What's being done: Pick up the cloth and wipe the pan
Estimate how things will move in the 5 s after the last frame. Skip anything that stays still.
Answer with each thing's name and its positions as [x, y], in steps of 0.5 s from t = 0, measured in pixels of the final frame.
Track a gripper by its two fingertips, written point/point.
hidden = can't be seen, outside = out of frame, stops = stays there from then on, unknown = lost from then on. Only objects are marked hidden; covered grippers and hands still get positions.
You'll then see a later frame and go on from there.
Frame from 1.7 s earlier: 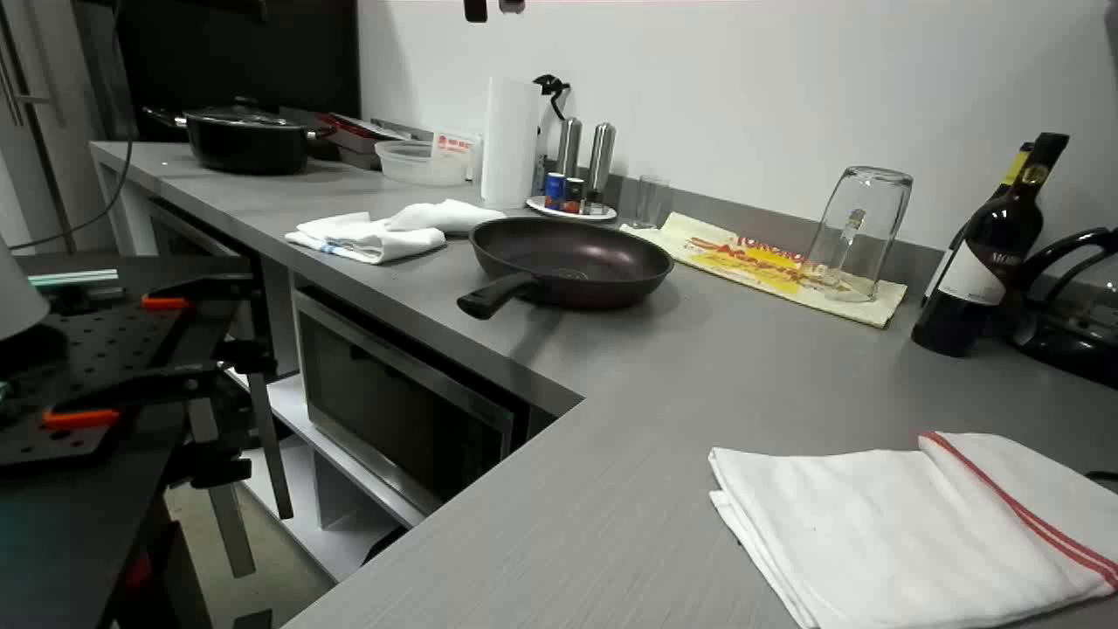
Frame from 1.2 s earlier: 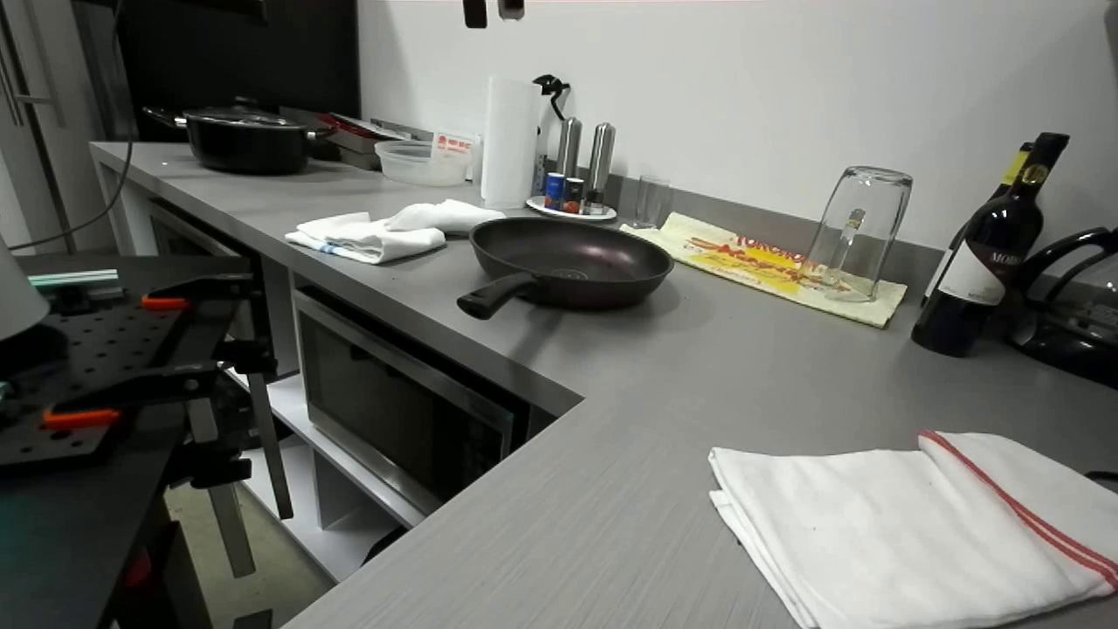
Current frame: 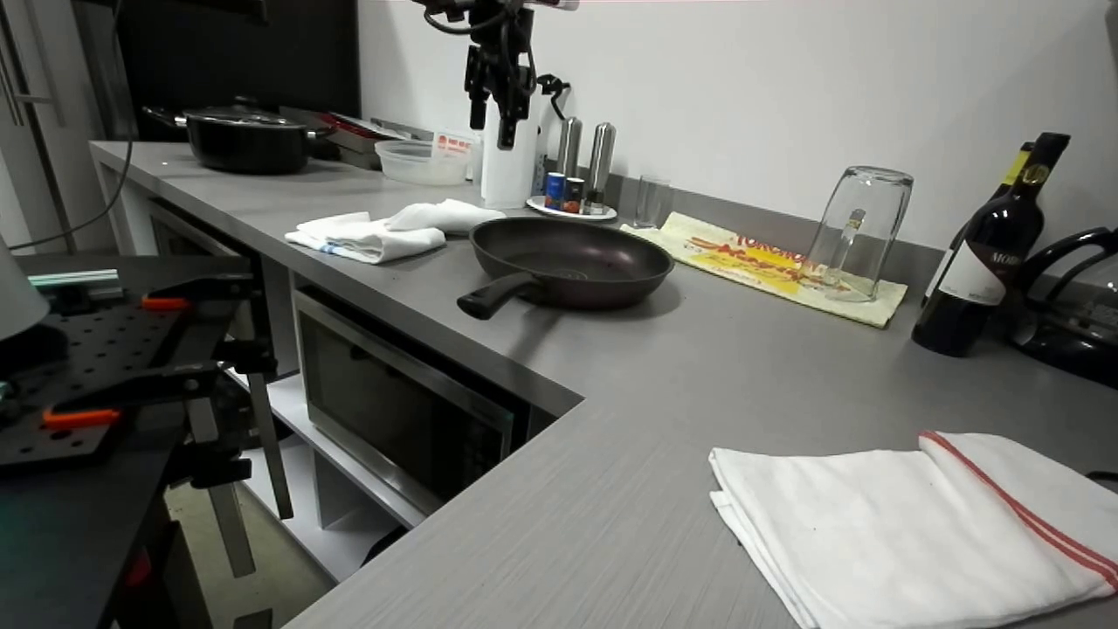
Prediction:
white cloth: [445, 217] [445, 217] [445, 217] [445, 217] [446, 216] [449, 214] [451, 212] [474, 194] [529, 187] [570, 207] [592, 219]
gripper: [505, 151]/[478, 133] [506, 183]/[492, 155] [500, 191]/[497, 156] [479, 195]/[476, 160] [459, 220]/[450, 186] [452, 234]/[439, 208] [449, 227]/[445, 219] [475, 195]/[471, 190] [529, 175]/[523, 172] [581, 209]/[573, 209] [592, 210]/[584, 212]

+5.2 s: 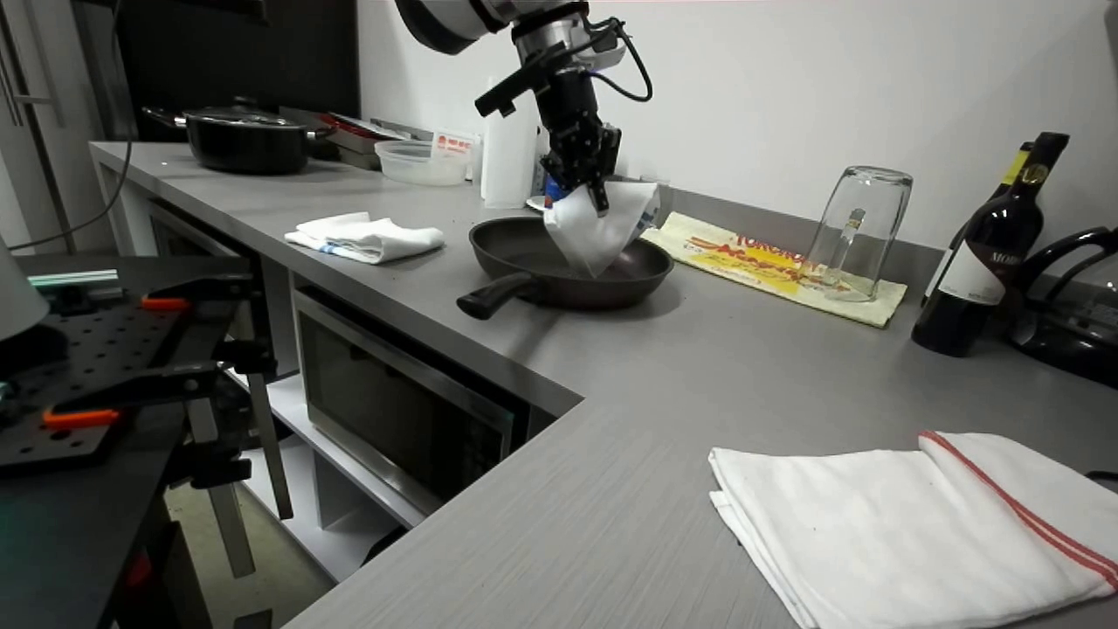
white cloth: [597, 222] [623, 247] [636, 260] [639, 262] [624, 260] [604, 256] [571, 251] [547, 246] [531, 238] [514, 229] [485, 213]
dark frying pan: [568, 266] [568, 266] [568, 266] [571, 267] [572, 267] [573, 267] [573, 267] [571, 266] [560, 262] [548, 257] [543, 255]
gripper: [601, 215]/[593, 217] [623, 246]/[615, 249] [639, 273]/[631, 275] [642, 281]/[634, 283] [628, 285]/[621, 286] [598, 271]/[592, 271] [565, 259]/[559, 258] [541, 254]/[538, 252] [509, 246]/[507, 242] [499, 242]/[497, 236] [494, 189]/[493, 183]

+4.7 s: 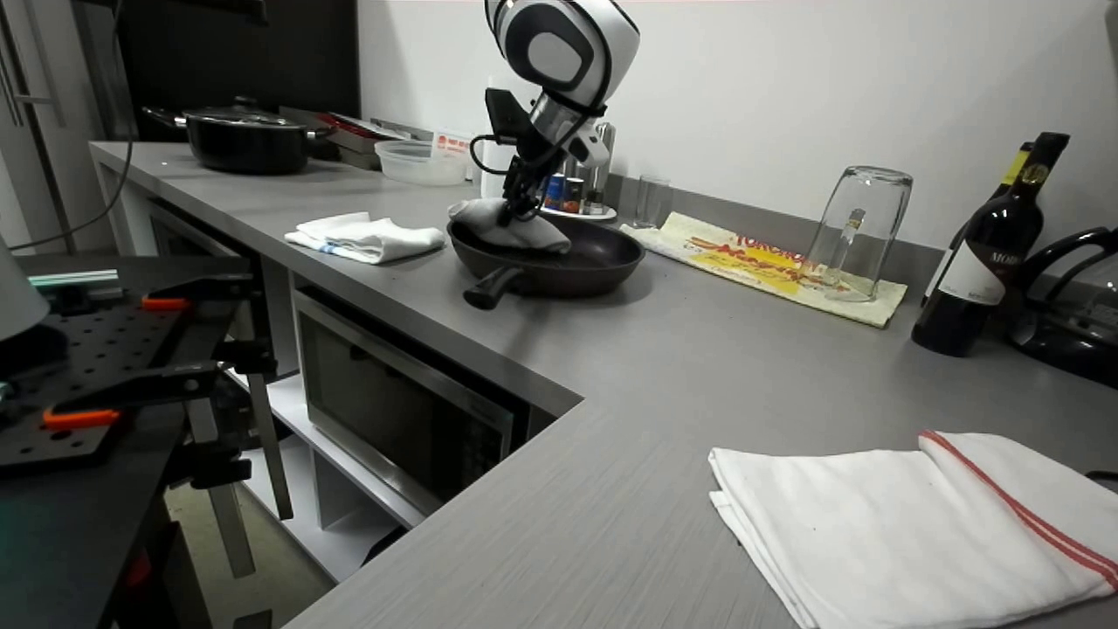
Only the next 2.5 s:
white cloth: [507, 225] [466, 202] [426, 180] [423, 188] [425, 201] [428, 214]
gripper: [500, 227]/[499, 222] [484, 156]/[483, 150] [429, 166]/[426, 161] [415, 195]/[409, 193] [440, 190]/[422, 184] [426, 142]/[386, 123]

